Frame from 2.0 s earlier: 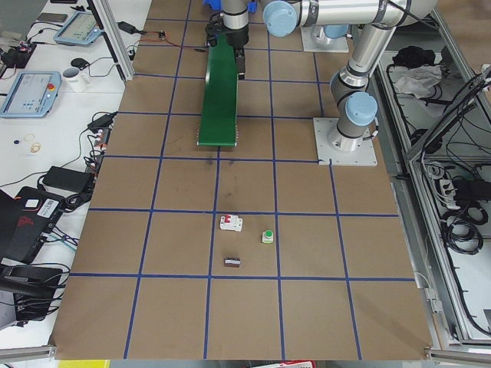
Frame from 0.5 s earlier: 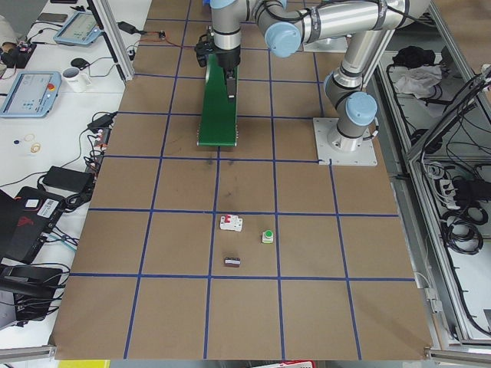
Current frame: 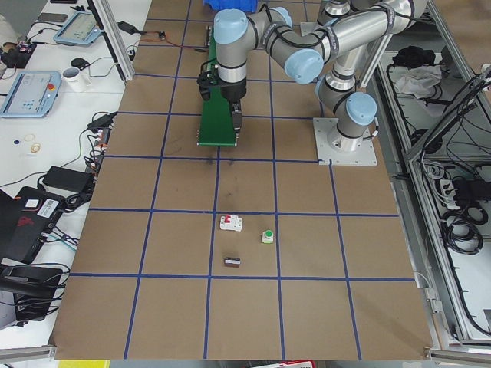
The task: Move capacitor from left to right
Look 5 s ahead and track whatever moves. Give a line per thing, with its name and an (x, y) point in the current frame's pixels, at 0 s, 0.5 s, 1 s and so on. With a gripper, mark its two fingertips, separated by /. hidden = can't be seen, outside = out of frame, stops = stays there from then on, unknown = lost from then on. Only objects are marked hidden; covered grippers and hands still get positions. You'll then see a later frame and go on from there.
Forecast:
robot's left gripper: (237, 134)/(233, 115) (247, 168)/(244, 146) (244, 201)/(244, 178) (242, 233)/(245, 209) (240, 245)/(247, 221) (235, 261)/(243, 238) (236, 270)/(243, 246) (234, 273)/(240, 250) stops

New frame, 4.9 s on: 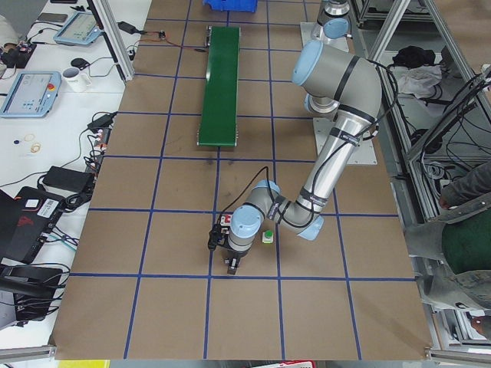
dark brown capacitor: (232, 262) (232, 262) (232, 262) (232, 262) (232, 262) (233, 262) (233, 262) (232, 258) (219, 228) (205, 197) (200, 169)
robot's left gripper: (232, 270)/(237, 250) (235, 269)/(238, 254) (236, 270)/(239, 257) (236, 271)/(239, 257) (236, 271)/(239, 257) (236, 269)/(238, 259) (236, 269)/(238, 260) (237, 270)/(239, 261) (226, 252)/(229, 244) (210, 214)/(212, 207) (202, 177)/(203, 171)

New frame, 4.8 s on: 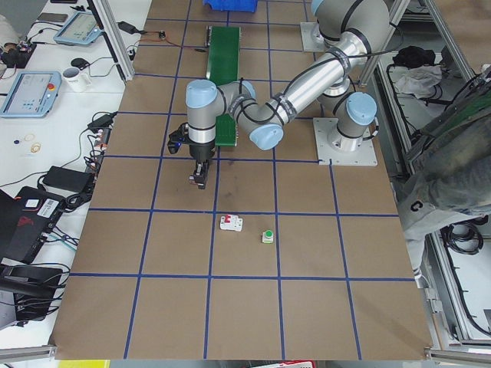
dark brown capacitor: (197, 179) (203, 153) (209, 128) (209, 118) (209, 109) (208, 105) (205, 110) (205, 114) (204, 118) (204, 123) (206, 128)
robot's left gripper: (202, 190)/(204, 184) (209, 160)/(210, 154) (216, 134)/(216, 129) (214, 119)/(213, 114) (215, 109)/(214, 103) (213, 108)/(212, 103) (210, 116)/(210, 109) (210, 121)/(210, 115) (210, 125)/(211, 118) (207, 129)/(208, 122) (210, 134)/(211, 128)

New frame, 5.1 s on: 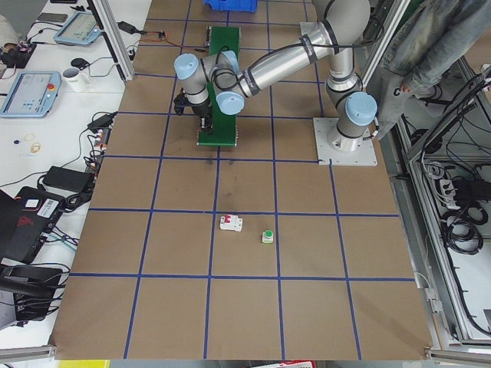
dark brown capacitor: (206, 129) (208, 129) (210, 128) (212, 127) (212, 125) (213, 123) (213, 119) (214, 113) (214, 107) (214, 101) (215, 95)
robot's left gripper: (211, 134)/(212, 128) (212, 132)/(213, 126) (215, 134)/(216, 128) (215, 137)/(216, 127) (214, 138)/(215, 124) (214, 138)/(215, 123) (209, 135)/(211, 120) (207, 126)/(209, 110) (220, 112)/(221, 96) (233, 100)/(234, 84) (224, 93)/(225, 75)
robot's right gripper: (223, 0)/outside (224, 0)/outside (224, 0)/outside (224, 0)/outside (223, 0)/outside (223, 0)/outside (223, 0)/outside (223, 1)/outside (226, 9)/outside (221, 19)/(225, 11) (217, 24)/(221, 16)

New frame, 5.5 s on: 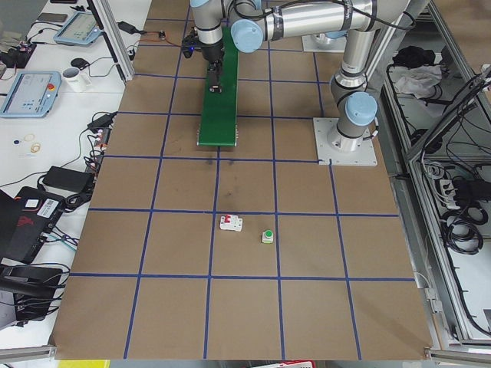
dark brown capacitor: (216, 90) (216, 85) (216, 80) (217, 74) (218, 69) (218, 64) (218, 60) (218, 56) (219, 53) hidden hidden
robot's left gripper: (217, 91)/(220, 76) (222, 89)/(225, 74) (226, 86)/(227, 70) (228, 80)/(228, 64) stops
robot's right gripper: (216, 29)/(220, 21) (213, 34)/(217, 26) (211, 37)/(215, 30) (214, 42)/(216, 35) (215, 44)/(217, 37) (215, 44)/(217, 37) (215, 45)/(217, 37) (217, 47)/(219, 39) (217, 48)/(220, 40) (220, 51)/(222, 43) (222, 52)/(224, 47)

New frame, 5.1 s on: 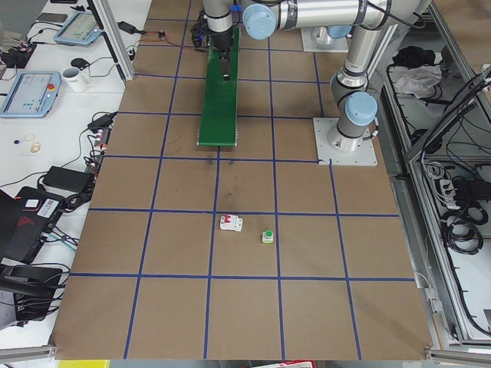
robot's right gripper: (222, 51)/(224, 47) (223, 44)/(224, 41) (217, 19)/(219, 16) outside outside outside outside outside outside outside outside

